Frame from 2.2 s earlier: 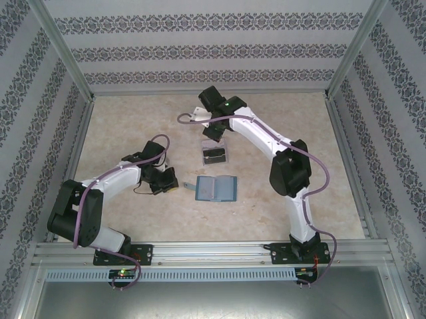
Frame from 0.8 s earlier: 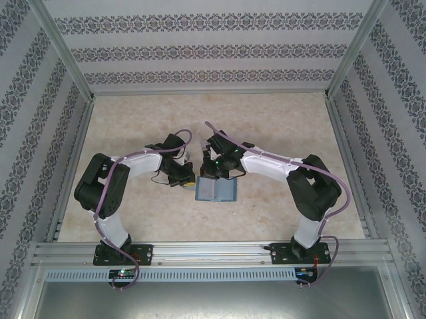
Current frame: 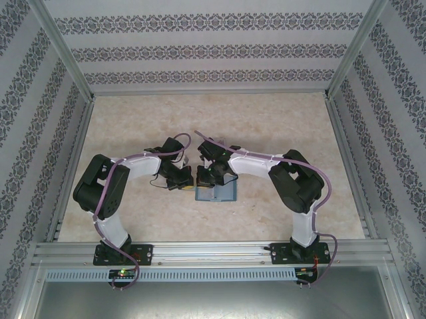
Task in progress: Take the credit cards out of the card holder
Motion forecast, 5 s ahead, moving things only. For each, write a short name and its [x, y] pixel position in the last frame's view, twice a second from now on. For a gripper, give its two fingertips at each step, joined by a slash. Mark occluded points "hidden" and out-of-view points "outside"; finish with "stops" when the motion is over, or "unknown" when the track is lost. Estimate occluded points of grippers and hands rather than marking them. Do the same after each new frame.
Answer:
robot's right gripper: [199, 186]/[200, 186] [202, 188]/[207, 188] [202, 188]/[210, 188] [204, 189]/[212, 188] [208, 189]/[217, 188] [211, 188]/[221, 187] [213, 187]/[223, 186] [216, 188]/[222, 187] [214, 186]/[220, 186] [200, 187]/[207, 187] [203, 191]/[214, 191]

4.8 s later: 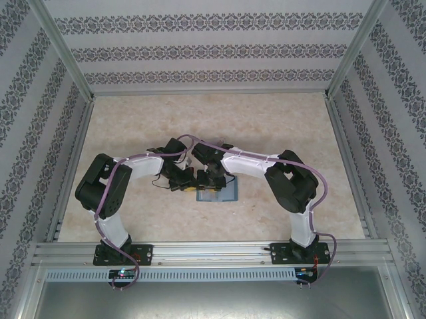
robot's right gripper: [202, 190]/[210, 190] [206, 191]/[217, 191] [211, 191]/[216, 191] [215, 189]/[216, 189] [224, 187]/[227, 186] [231, 188]/[234, 187] [234, 189]/[238, 188] [232, 185]/[238, 183] [220, 182]/[223, 182] [217, 187]/[222, 188] [217, 187]/[222, 188]

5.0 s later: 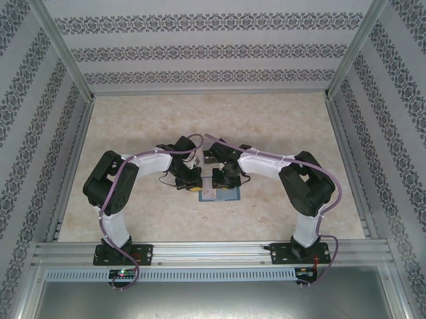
robot's right gripper: [217, 187]/[222, 188] [211, 188]/[216, 188] [214, 188]/[218, 188] [206, 186]/[211, 186] [207, 186]/[212, 187] [210, 186]/[215, 187] [204, 184]/[209, 184] [205, 186]/[211, 187] stops

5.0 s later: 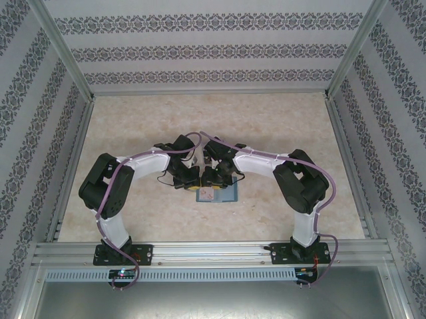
pink credit card: [206, 189] [206, 189] [208, 189] [209, 189] [209, 189] [209, 189] [209, 189] [211, 188] [219, 188] stops
robot's right gripper: [205, 186]/[213, 187] [204, 186]/[212, 187] [207, 186]/[216, 187] [208, 183]/[217, 185] [208, 188]/[217, 189] [210, 187]/[215, 189] [212, 187]/[214, 188] [216, 186]/[217, 186] [224, 185]/[225, 185] stops

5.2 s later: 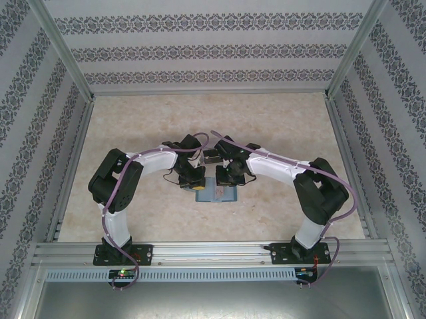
pink credit card: [220, 187] [220, 187] [220, 181] [218, 170] [217, 160] [214, 147] [212, 142] stops
robot's left gripper: [203, 188]/[203, 188] [203, 188]/[203, 188] [201, 186]/[201, 186] [195, 182]/[195, 182] [187, 186]/[187, 186] [186, 188]/[186, 188] [183, 187]/[183, 187] [182, 187]/[182, 187] [181, 187]/[182, 187] [181, 187]/[181, 187] [176, 184]/[186, 181]
robot's right gripper: [220, 184]/[223, 184] [220, 184]/[221, 184] [222, 180]/[223, 180] [219, 171]/[220, 171] [223, 160]/[223, 160] [220, 150]/[220, 149] [217, 142]/[217, 141] [218, 141]/[217, 140] [216, 145]/[215, 143] [217, 142]/[216, 138] [224, 153]/[225, 131]

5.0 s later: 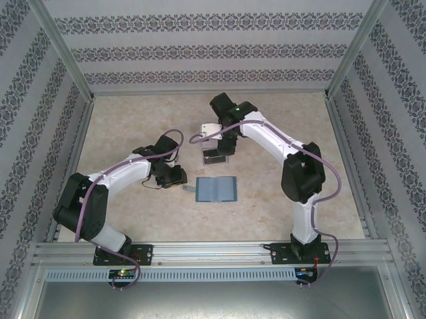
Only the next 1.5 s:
robot's left gripper: [177, 184]/[184, 183] [165, 172]/[187, 170] [130, 157]/[155, 158] [119, 157]/[143, 157]
robot's right gripper: [223, 150]/[224, 132] [238, 165]/[247, 144] [269, 156]/[291, 148] [273, 145]/[296, 143]

